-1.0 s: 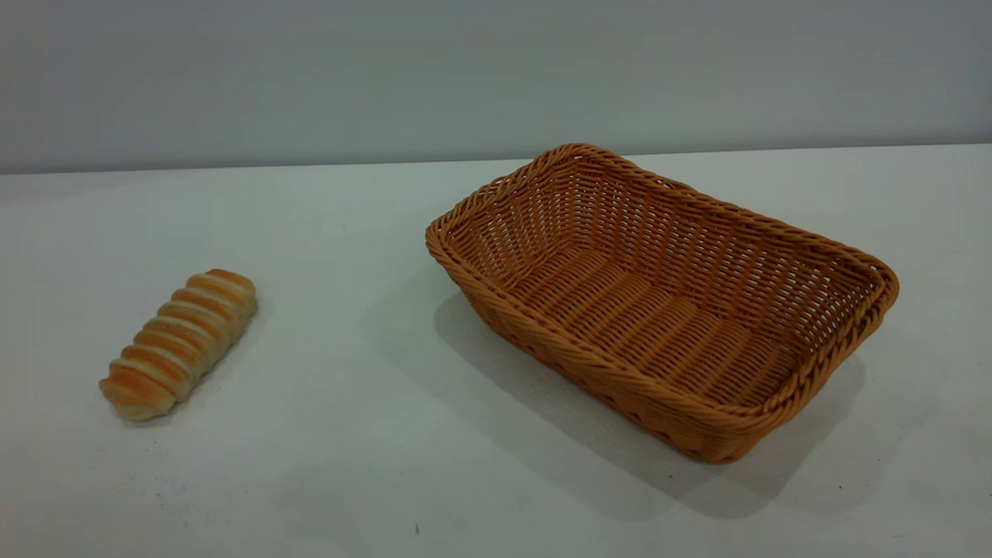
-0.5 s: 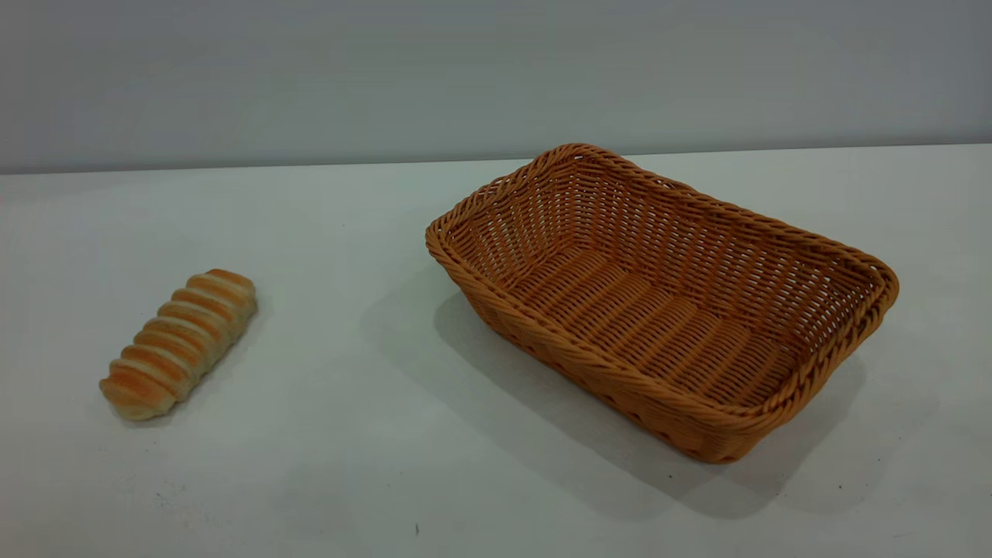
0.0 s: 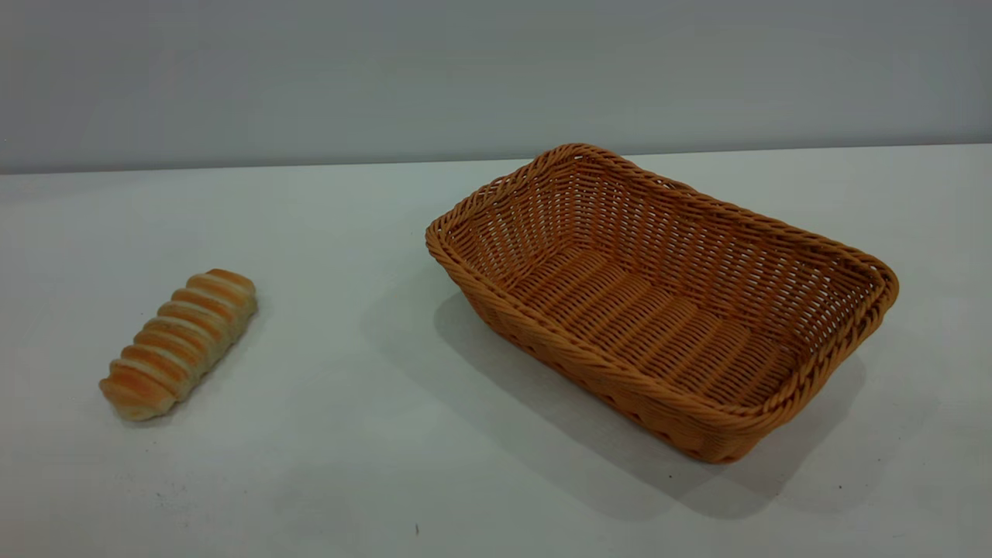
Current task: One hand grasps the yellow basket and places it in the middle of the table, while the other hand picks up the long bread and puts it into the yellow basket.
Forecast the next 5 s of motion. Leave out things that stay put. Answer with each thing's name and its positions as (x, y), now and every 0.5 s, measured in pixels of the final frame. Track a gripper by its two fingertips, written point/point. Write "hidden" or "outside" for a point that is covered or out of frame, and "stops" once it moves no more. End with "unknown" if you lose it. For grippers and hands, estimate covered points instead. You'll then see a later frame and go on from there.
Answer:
woven wicker basket: (659, 302) (659, 302) (659, 302) (659, 302) (659, 302) (652, 302) (591, 300) (474, 335) (462, 346) stops
robot's left gripper: outside outside outside outside outside outside outside outside outside outside outside/(79, 332)
robot's right gripper: outside outside outside outside (864, 278)/(934, 312) (788, 357)/(842, 389) (755, 321)/(765, 327) (628, 316)/(646, 321) (725, 207)/(779, 233) (910, 185)/(976, 182) (961, 176)/outside

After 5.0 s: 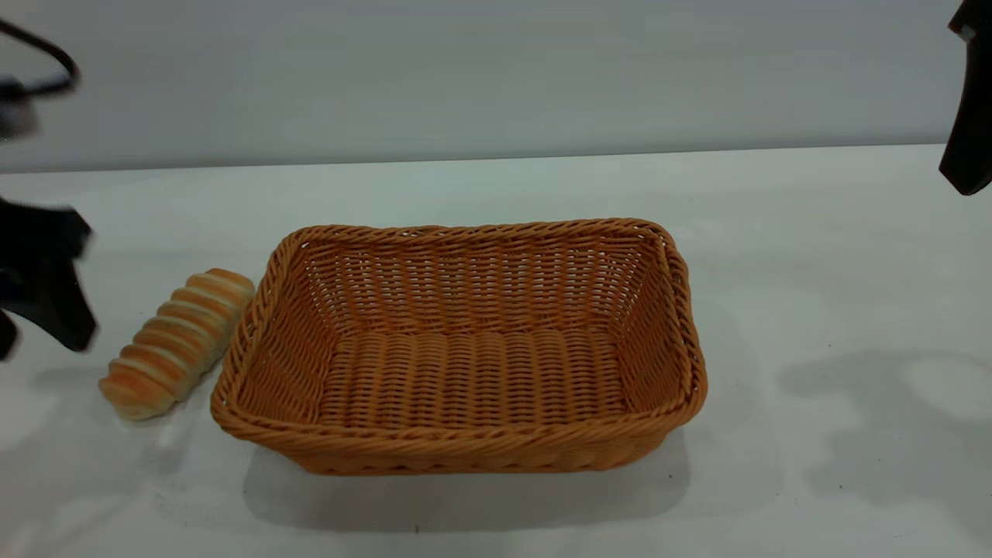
long striped bread: (180, 344) (182, 346) (195, 293) (252, 163) (396, 322) (386, 342) (377, 361) stops
robot's left gripper: outside/(79, 332) (97, 389)/(161, 390) (115, 339)/(125, 339) (228, 202)/(237, 204) (294, 309)/(347, 325) outside outside outside outside outside outside
robot's right gripper: (961, 176)/outside (960, 177)/outside (961, 177)/outside (961, 177)/outside (962, 177)/outside outside outside outside outside outside outside

